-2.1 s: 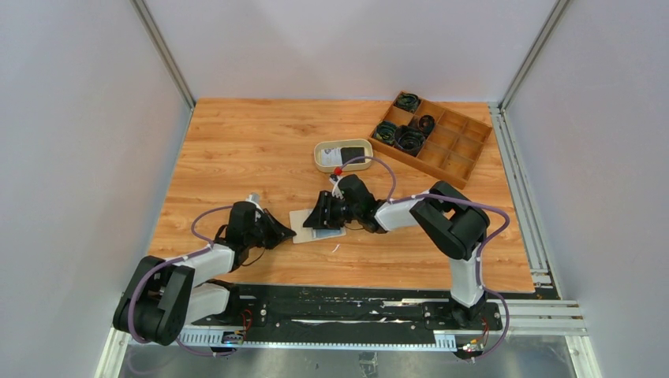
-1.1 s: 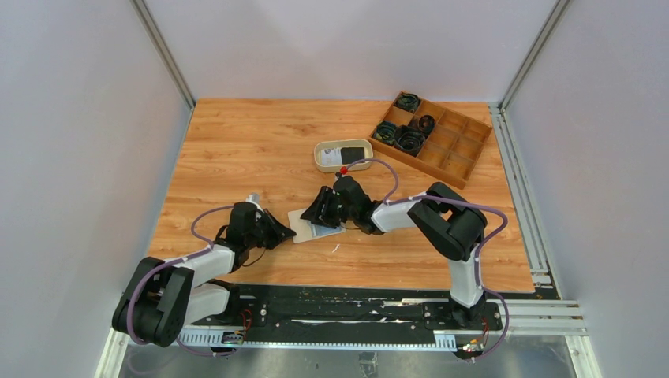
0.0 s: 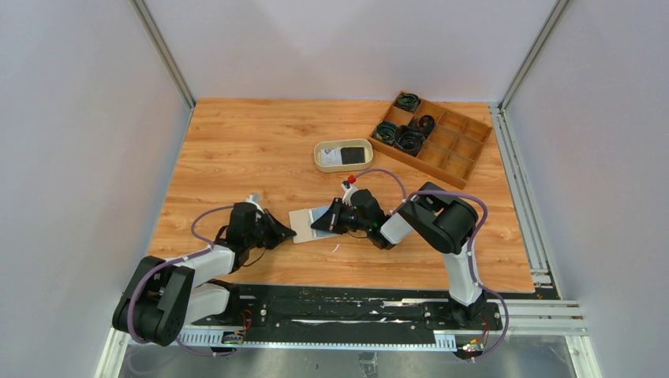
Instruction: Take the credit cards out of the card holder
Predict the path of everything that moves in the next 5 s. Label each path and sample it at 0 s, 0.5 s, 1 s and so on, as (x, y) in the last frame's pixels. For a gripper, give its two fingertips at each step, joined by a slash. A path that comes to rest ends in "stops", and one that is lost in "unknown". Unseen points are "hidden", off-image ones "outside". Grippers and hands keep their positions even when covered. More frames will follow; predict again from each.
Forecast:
beige card holder: (316, 223) (318, 225) (320, 226) (322, 225) (323, 223) (323, 223) (324, 223) (326, 223) (325, 218) stops
robot's left gripper: (295, 233)/(295, 233) (296, 233)/(296, 233) (297, 234)/(297, 234) (298, 232)/(298, 232) (299, 227)/(299, 227) (299, 227)/(299, 227) (299, 226)/(299, 226) (301, 226)/(301, 226) (302, 224)/(302, 224) stops
robot's right gripper: (311, 227)/(311, 227) (316, 229)/(316, 229) (322, 227)/(324, 228) (315, 223)/(321, 226) (312, 222)/(318, 225) (313, 222)/(319, 226) (317, 221)/(323, 225) (321, 219)/(326, 223) (318, 215)/(322, 218) stops

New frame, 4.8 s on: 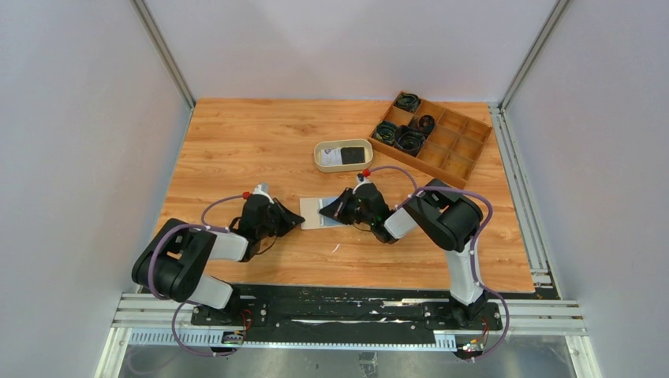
beige card holder: (325, 213) (329, 215) (326, 217) (324, 195) (322, 173) (317, 165) (316, 162) (317, 161) (319, 160) (314, 161) (311, 168)
robot's left gripper: (303, 222)/(303, 222) (306, 222)/(306, 222) (309, 228)/(309, 228) (307, 208)/(307, 208) (314, 171)/(314, 171) (308, 156)/(308, 156) (309, 154)/(309, 154) (309, 150)/(309, 150) (312, 147)/(312, 147) (309, 145)/(309, 145) (303, 148)/(303, 148)
robot's right gripper: (320, 213)/(320, 213) (329, 220)/(329, 220) (331, 219)/(333, 221) (330, 206)/(334, 208) (322, 185)/(326, 186) (332, 159)/(333, 161) (332, 161)/(333, 164) (334, 167)/(335, 171) (329, 162)/(329, 164) stops

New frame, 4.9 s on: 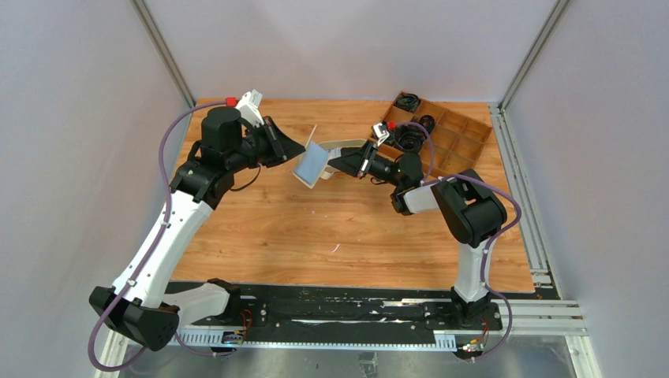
beige card holder: (310, 162) (311, 209) (307, 227) (302, 226) (296, 226) (295, 226) (295, 226) (294, 226) (298, 226) (299, 225) (303, 226)
robot's left gripper: (304, 147)/(304, 147) (297, 184)/(297, 184) (298, 227)/(298, 227) (298, 230)/(298, 230) (275, 222)/(294, 214) (263, 224)/(284, 214) (262, 225)/(284, 216) (263, 225)/(285, 216) (280, 217)/(300, 210) (284, 230)/(301, 224) (285, 226)/(296, 222)
robot's right gripper: (329, 161)/(329, 161) (338, 190)/(338, 190) (346, 226)/(346, 226) (339, 218)/(341, 219) (313, 220)/(325, 217) (310, 236)/(327, 226) (306, 235)/(320, 225) (309, 228)/(309, 228) (312, 223)/(312, 223) (312, 221)/(312, 221) (323, 225)/(323, 225)

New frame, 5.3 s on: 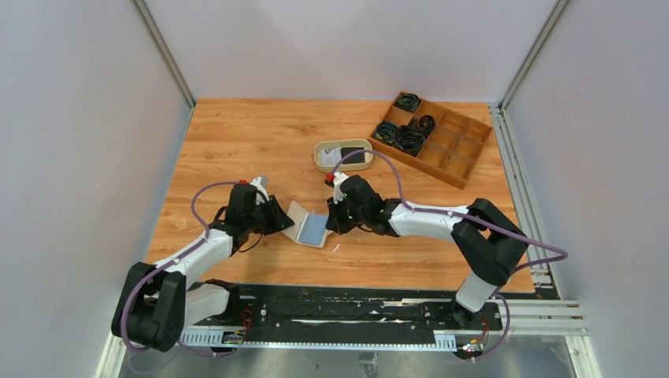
beige card holder: (306, 227) (309, 222) (316, 166) (318, 150) (317, 143) (316, 138) (314, 134) (312, 132) (310, 136) (308, 140) (307, 142)
robot's left gripper: (289, 223)/(293, 221) (294, 213)/(294, 213) (300, 159)/(300, 159) (301, 144)/(301, 144) (301, 138)/(301, 138) (302, 136)/(302, 136) (301, 133)/(301, 133) (300, 132)/(301, 132) (301, 138)/(301, 137) (299, 142)/(299, 142) (295, 140)/(295, 140)
robot's right gripper: (328, 226)/(328, 226) (334, 222)/(348, 214) (325, 162)/(337, 156) (328, 134)/(328, 137) (321, 135)/(319, 138) (315, 135)/(313, 139) (308, 132)/(305, 135) (304, 130)/(302, 133) (304, 138)/(302, 140) (306, 143)/(305, 146) (308, 145)/(306, 147)

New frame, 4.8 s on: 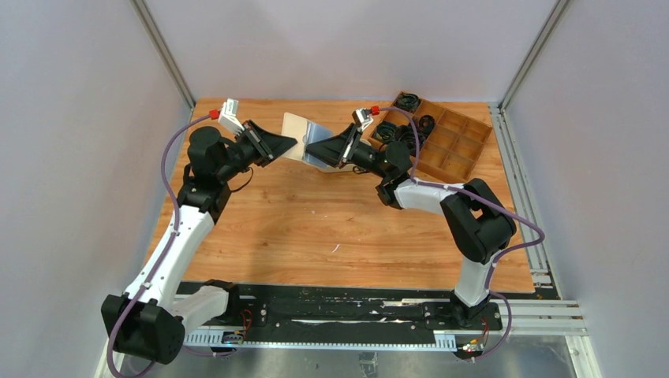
robot's right gripper: (307, 146)/(306, 148) (306, 138)/(305, 141) (304, 138)/(304, 138) (306, 139)/(306, 139) (312, 143)/(312, 143) (320, 137)/(319, 139) (303, 137)/(303, 139) (299, 140)/(298, 141) (298, 137)/(298, 137) (304, 145)/(304, 145) (315, 141)/(315, 142)

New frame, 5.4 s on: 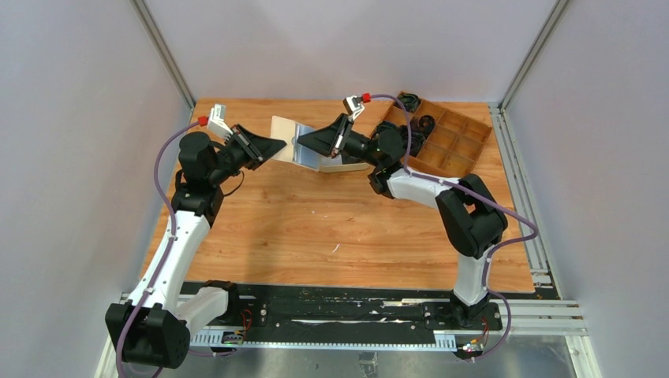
beige card holder: (296, 143) (294, 143) (294, 142) (294, 142) (294, 142) (294, 142) (295, 147) (278, 146) (270, 151) (275, 175) (279, 192)
white credit card: hidden hidden hidden hidden hidden hidden hidden (292, 146) (311, 150) (322, 154) (328, 156)
robot's left gripper: (284, 142)/(284, 142) (283, 141)/(283, 141) (283, 141)/(283, 141) (280, 143)/(286, 138) (275, 140)/(280, 134) (272, 138)/(272, 137) (271, 138)/(271, 138) (263, 137)/(263, 137) (259, 141)/(259, 141) (262, 152)/(262, 152) (272, 193)/(272, 193)
robot's right gripper: (299, 137)/(298, 138) (294, 142)/(294, 144) (291, 141)/(291, 141) (291, 141)/(291, 141) (291, 141)/(291, 141) (291, 141)/(291, 141) (292, 144)/(292, 144) (300, 149)/(300, 149) (321, 155)/(321, 155) (325, 148)/(325, 148) (336, 154)/(336, 154)

